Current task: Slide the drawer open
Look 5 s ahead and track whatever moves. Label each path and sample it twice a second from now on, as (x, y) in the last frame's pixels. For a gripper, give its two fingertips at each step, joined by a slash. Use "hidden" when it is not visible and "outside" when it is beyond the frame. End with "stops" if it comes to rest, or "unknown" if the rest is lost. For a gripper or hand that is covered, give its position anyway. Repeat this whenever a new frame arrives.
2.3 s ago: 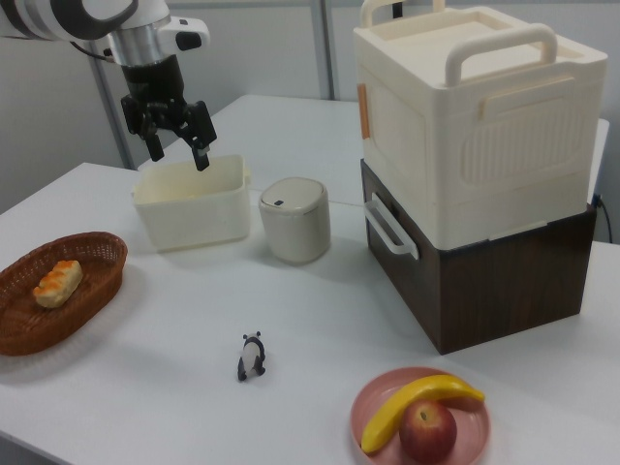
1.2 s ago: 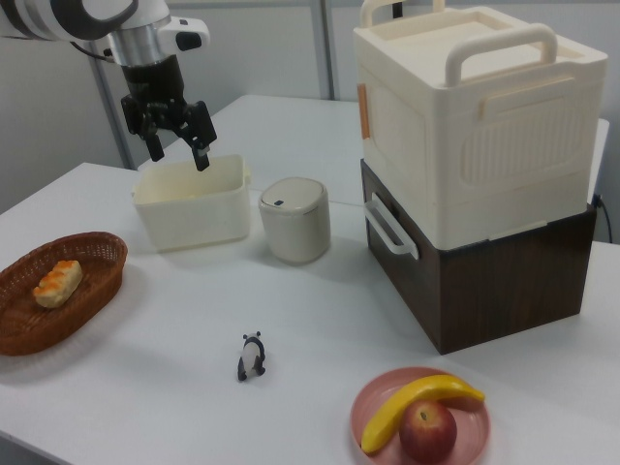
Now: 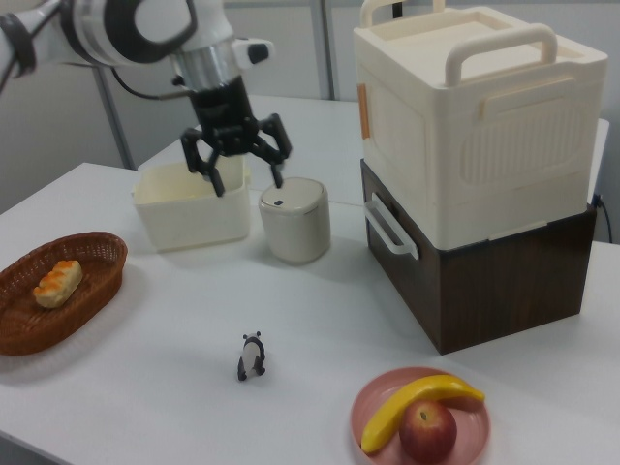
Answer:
gripper: (281, 186)/(227, 195) (339, 201)/(288, 218) (367, 220)/(318, 237) (376, 224)/(328, 241) (385, 224)/(337, 242) (392, 227)/(345, 247) (391, 234)/(345, 255) (392, 232)/(346, 253) (394, 225)/(348, 247) (392, 226)/(346, 248) (393, 231)/(348, 252)

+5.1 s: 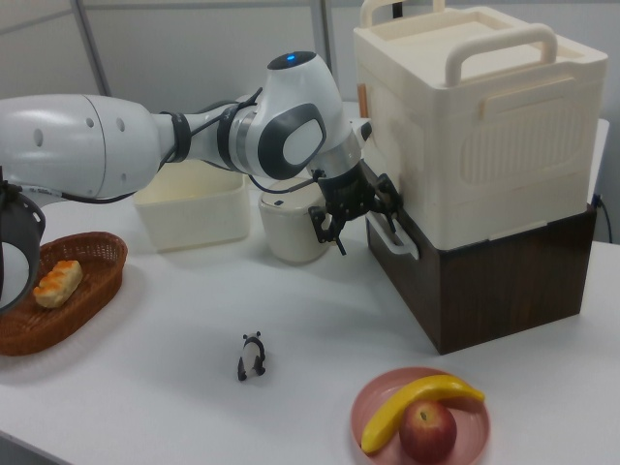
gripper: (393, 231)/(348, 252) (393, 232)/(349, 253) (390, 237)/(356, 253) (390, 230)/(356, 245) (389, 231)/(359, 244) (387, 233)/(363, 244) (382, 236)/(371, 242) (379, 238)/(374, 240) stops

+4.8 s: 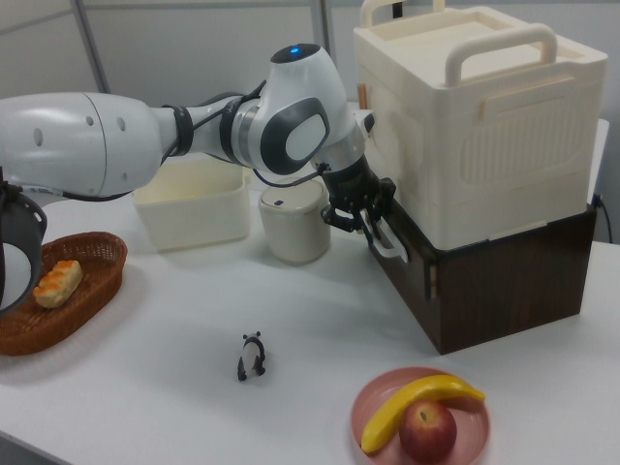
wooden drawer with white handle: (442, 223) (438, 224) (431, 226) (423, 228) (417, 230) (412, 231) (407, 233) (403, 234) (399, 236) (396, 236) (393, 237)
gripper: (379, 238)/(374, 240) (375, 239)/(370, 241) (369, 240)/(364, 243) (358, 240)/(353, 243) (355, 242)/(350, 244) (349, 243)/(344, 245) (340, 245)/(334, 247) (336, 249)/(331, 251) (335, 250)/(330, 253) (329, 251)/(324, 254) (328, 252)/(323, 254)

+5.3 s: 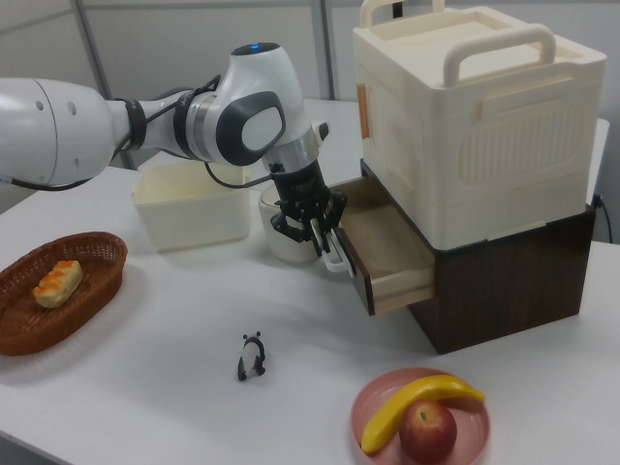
gripper: (328, 252)/(322, 254) (324, 247)/(308, 254) (323, 245)/(308, 252) (321, 241)/(311, 246) (320, 238)/(308, 243) (262, 203)/(233, 205) (232, 191)/(192, 183) (241, 178)/(203, 168) (227, 176)/(190, 164) stops

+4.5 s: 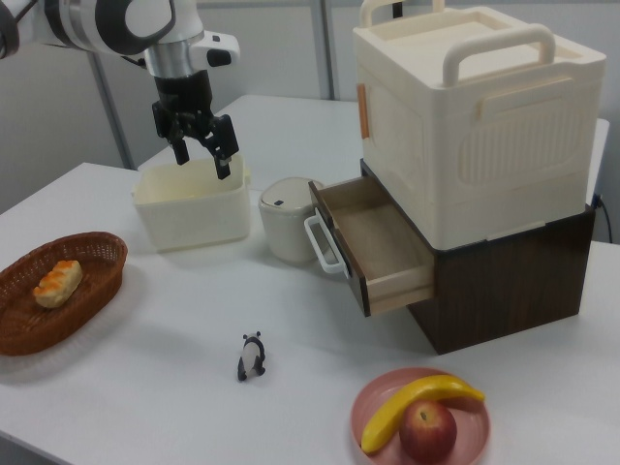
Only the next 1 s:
gripper: (225, 178)/(187, 166) (224, 177)/(186, 165) (206, 177)/(168, 166)

